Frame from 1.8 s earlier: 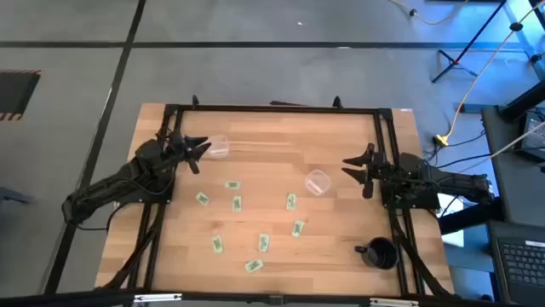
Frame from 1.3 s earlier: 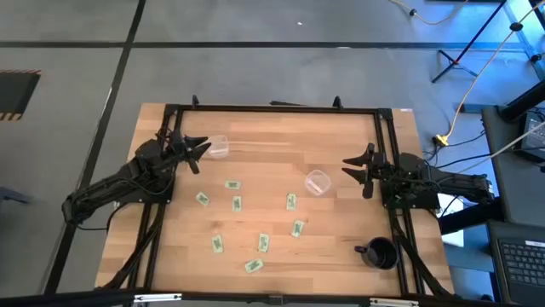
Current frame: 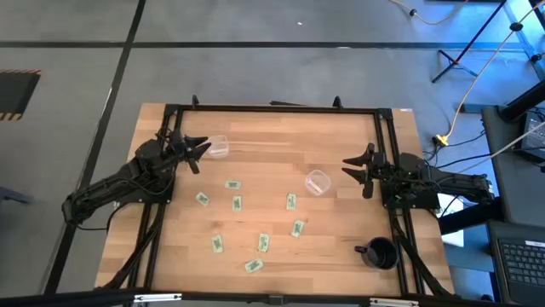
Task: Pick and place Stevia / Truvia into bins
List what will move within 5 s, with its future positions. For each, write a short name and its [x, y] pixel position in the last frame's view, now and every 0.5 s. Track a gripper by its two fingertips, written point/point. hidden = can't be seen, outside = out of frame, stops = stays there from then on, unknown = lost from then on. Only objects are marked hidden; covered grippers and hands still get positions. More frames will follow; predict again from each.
robot's left gripper: [208, 139]/[211, 144] [208, 139]/[211, 144] [208, 139]/[211, 144] [208, 139]/[211, 144] [208, 138]/[211, 144] [208, 137]/[211, 142] [215, 149]/[216, 157] [226, 158]/[227, 166] [223, 184]/[225, 191] [204, 196]/[210, 202] [207, 199]/[214, 203]
robot's right gripper: [342, 169]/[343, 161] [342, 169]/[343, 161] [343, 168]/[344, 160] [344, 165]/[345, 157] [344, 164]/[345, 156] [344, 161]/[346, 154] [345, 158]/[347, 151] stops

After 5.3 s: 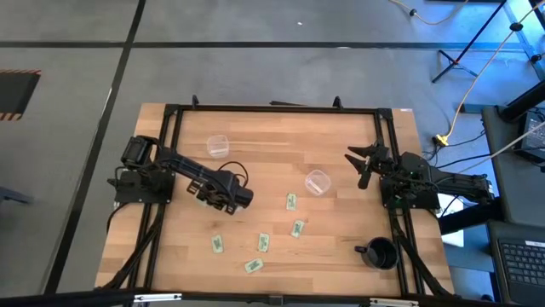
green and white sweetener packet: [202, 199] [202, 199] [202, 199] [202, 198] [202, 196] [204, 194] hidden hidden [214, 150] stops
robot's left gripper: [205, 199]/[212, 203] [205, 199]/[212, 203] [203, 200]/[210, 204] [205, 202]/[208, 203] [207, 202]/[207, 202] [212, 200]/[212, 200] [216, 169]/[216, 169] [217, 147]/[217, 147] [216, 149]/[216, 149] [217, 147]/[218, 148] [221, 142]/[223, 145]

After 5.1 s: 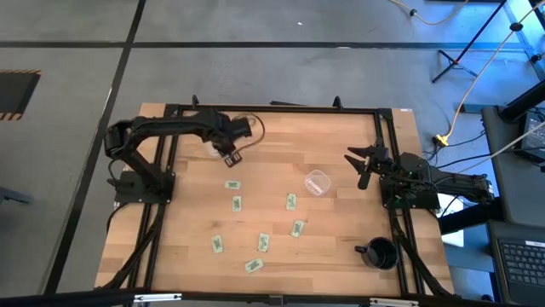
robot's left gripper: [225, 147]/[228, 151] [251, 176]/[252, 185] [244, 184]/[245, 194] [237, 181]/[238, 190] [235, 180]/[236, 189] [236, 180]/[236, 189] [235, 181]/[235, 190] [235, 183]/[235, 190] [234, 183]/[234, 189] [231, 183]/[231, 188] [225, 180]/[225, 184]

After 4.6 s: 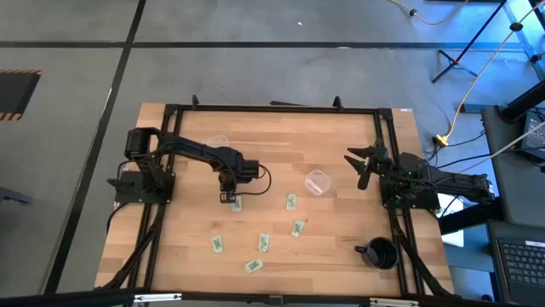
robot's left gripper: [228, 183]/[228, 187] [223, 179]/[223, 183] [220, 152]/[221, 156] [221, 141]/[223, 145] [220, 141]/[222, 144] [219, 140]/[222, 145] [214, 141]/[218, 149] [222, 141]/[225, 149] [242, 176]/[242, 185] [245, 188]/[247, 199] [239, 197]/[246, 205]

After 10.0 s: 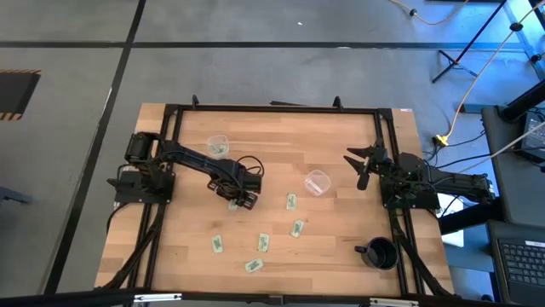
robot's left gripper: [229, 199]/[237, 204] [230, 199]/[236, 203] [231, 198]/[236, 200] [232, 198]/[235, 200] [233, 197]/[235, 198] [233, 197]/[236, 198] [235, 196]/[243, 200] [231, 198]/[239, 204] [230, 200]/[236, 203] [233, 198]/[234, 199] [231, 181]/[231, 181]

